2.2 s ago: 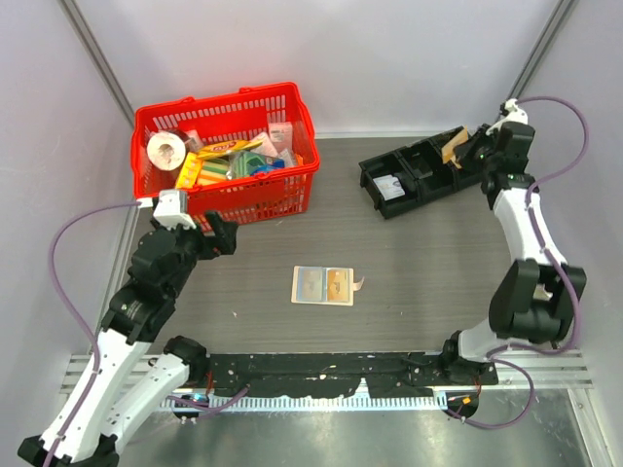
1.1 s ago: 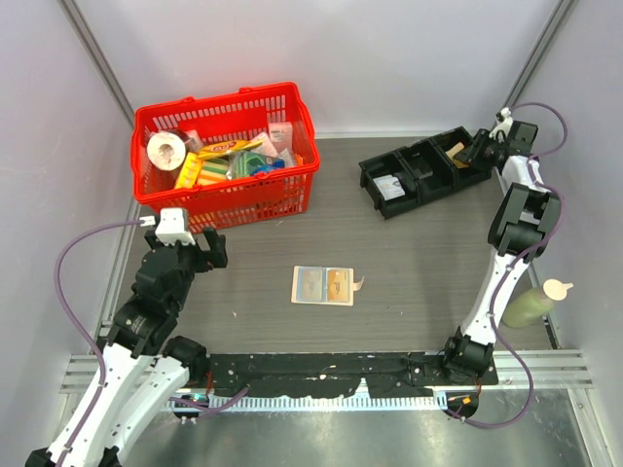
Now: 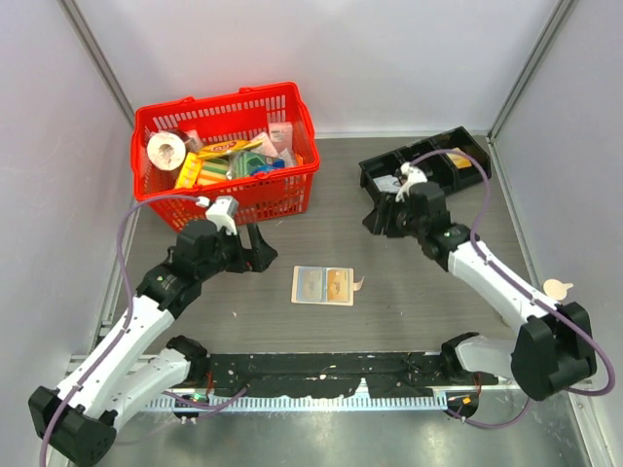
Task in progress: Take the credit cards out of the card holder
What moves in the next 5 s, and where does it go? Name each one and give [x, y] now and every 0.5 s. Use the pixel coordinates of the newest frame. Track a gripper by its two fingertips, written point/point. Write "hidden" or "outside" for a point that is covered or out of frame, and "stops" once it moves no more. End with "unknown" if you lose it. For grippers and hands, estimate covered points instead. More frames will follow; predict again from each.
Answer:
robot's left gripper: [249, 251]/[277, 252] [290, 277]/[317, 278] [308, 282]/[328, 280] [322, 281]/[333, 279] [324, 282]/[334, 280] [327, 283]/[338, 279] [322, 282]/[335, 278] [324, 283]/[331, 280] [325, 284]/[325, 284] [320, 286]/[320, 286] [317, 287]/[326, 282]
robot's right gripper: [365, 222]/[379, 222] [344, 273]/[348, 273] [345, 282]/[346, 282] [346, 284]/[347, 284] [348, 283]/[348, 283] [348, 284]/[348, 284] [345, 283]/[346, 283] stops

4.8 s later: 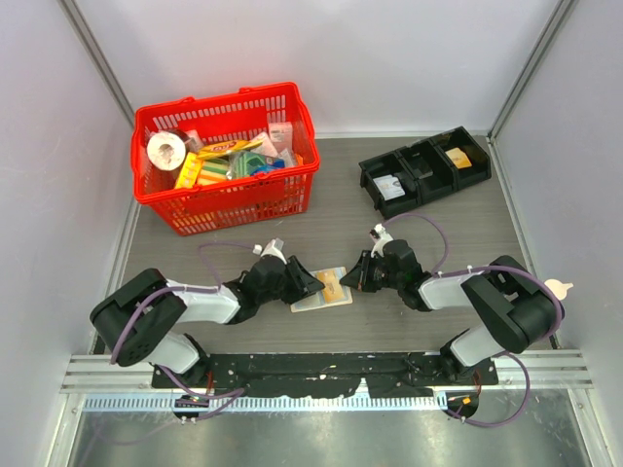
gold credit card: [330, 286] [330, 286] [329, 286] [320, 286] [308, 279] [310, 259] [312, 248] [317, 255] [322, 264] [324, 272] [326, 279]
robot's left gripper: [314, 290]/[322, 284] [319, 287]/[328, 281] [322, 286]/[324, 285] [313, 287]/[313, 287] [302, 278]/[302, 278] [302, 259]/[302, 259] [305, 248]/[305, 248] [290, 255]/[299, 249] [285, 239]/[306, 252] [311, 258]/[314, 271] [314, 265]/[315, 273]
robot's right gripper: [342, 282]/[342, 282] [342, 282]/[342, 282] [342, 282]/[342, 282] [342, 282]/[342, 282] [343, 276]/[354, 277] [326, 260]/[336, 262] [323, 256]/[325, 257] [328, 256]/[329, 256] [334, 258]/[334, 258] [339, 271]/[339, 271] [339, 276]/[339, 276]

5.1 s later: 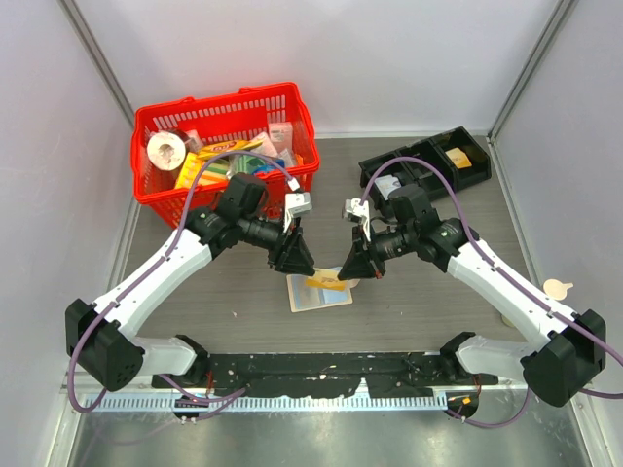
gold credit card: [326, 280] [326, 280] [326, 276] [325, 250] [336, 227] [345, 222] [359, 207] [411, 175] [464, 151] [467, 153] [461, 156]
robot's left gripper: [314, 265]/[315, 273] [315, 268]/[316, 275] [316, 269]/[316, 269] [309, 247]/[309, 247] [323, 229]/[323, 229] [329, 226]/[329, 226] [318, 227]/[324, 226] [245, 210]/[270, 208] [206, 226]/[241, 228] [204, 231]/[238, 233] [206, 232]/[239, 235]
robot's right gripper: [339, 276]/[339, 276] [339, 277]/[339, 277] [339, 272]/[339, 270] [349, 246]/[365, 229] [353, 239]/[360, 232] [349, 229]/[351, 224] [353, 218]/[353, 218] [419, 172]/[419, 172] [478, 139]/[478, 139] [462, 154]/[463, 154] [457, 154]/[467, 166]

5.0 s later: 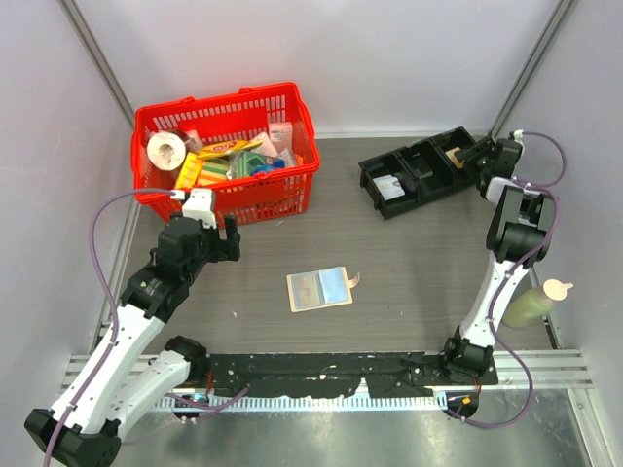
gold credit card: [308, 291] [308, 291] [308, 291] hidden hidden hidden [318, 283] stops
robot's left gripper: [205, 232]/[239, 235] [213, 235]/[246, 238] [215, 241]/[250, 244] [201, 258]/[234, 254] [204, 260]/[237, 256] [226, 260]/[255, 257] [251, 261]/[274, 256] [282, 272]/[303, 269] [305, 282]/[326, 276] stops
robot's right gripper: [456, 153]/[465, 165] [461, 139]/[479, 151] [350, 231]/[373, 227] [307, 304]/[327, 290] [299, 306]/[316, 293] [305, 298]/[306, 298] [330, 282]/[330, 282] [353, 283]/[356, 282] [346, 274]/[357, 272] [348, 282]/[359, 280] [348, 283]/[358, 281]

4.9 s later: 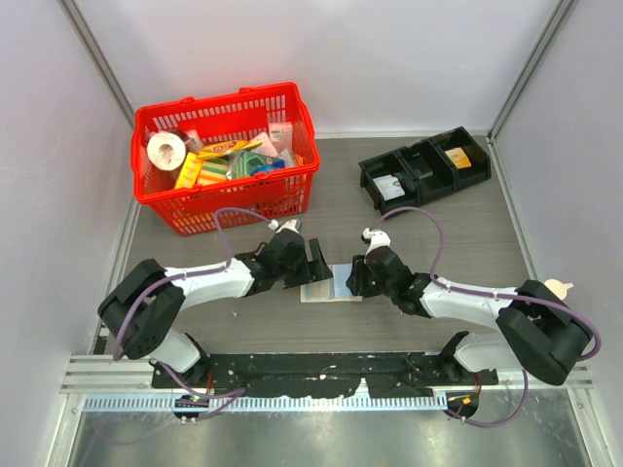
robot's left gripper: [307, 280]/[331, 274] [303, 282]/[327, 278] [314, 281]/[332, 276] [320, 278]/[338, 273] [311, 273]/[328, 269] [323, 274]/[336, 271] [320, 278]/[328, 277] [318, 277]/[325, 276] [319, 278]/[324, 277] [321, 280]/[325, 279] [303, 285]/[312, 284]
robot's right gripper: [348, 283]/[358, 281] [348, 283]/[357, 282] [345, 282]/[353, 281] [352, 280]/[363, 279] [352, 270]/[362, 269] [341, 274]/[348, 274] [336, 280]/[341, 281] [336, 280]/[341, 282] [334, 281]/[338, 282] stops

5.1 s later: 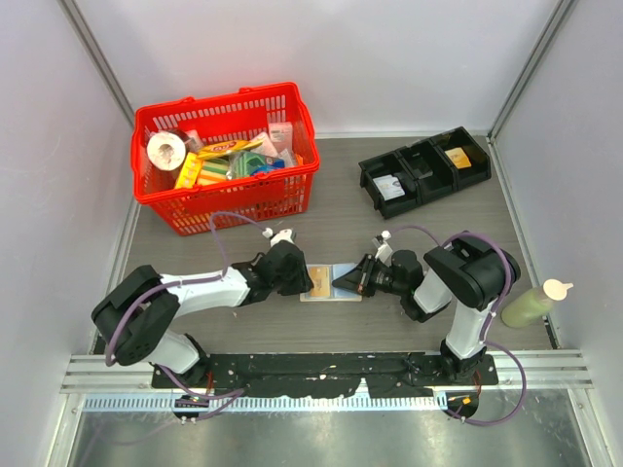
gold credit card: [318, 281] [320, 281] [319, 281] [319, 280] [323, 280] [330, 283] [331, 284] [333, 284] [336, 285] [344, 285] [351, 285]
robot's left gripper: [303, 285]/[312, 284] [305, 286]/[308, 285] [305, 286]/[307, 286] [306, 286]/[307, 286] [308, 285]/[308, 285] [309, 287]/[311, 286] [324, 281]/[327, 281] [324, 286]/[325, 286] [326, 286]/[326, 286] [326, 286]/[326, 286] [312, 282]/[321, 282]
robot's right gripper: [333, 283]/[333, 283] [331, 278]/[336, 281] [325, 279]/[330, 281] [325, 278]/[328, 279] [332, 279]/[332, 279] [339, 281]/[339, 281] [339, 282]/[339, 282] [342, 281]/[342, 281] [345, 283]/[345, 283] [354, 282]/[354, 282] [363, 280]/[363, 280]

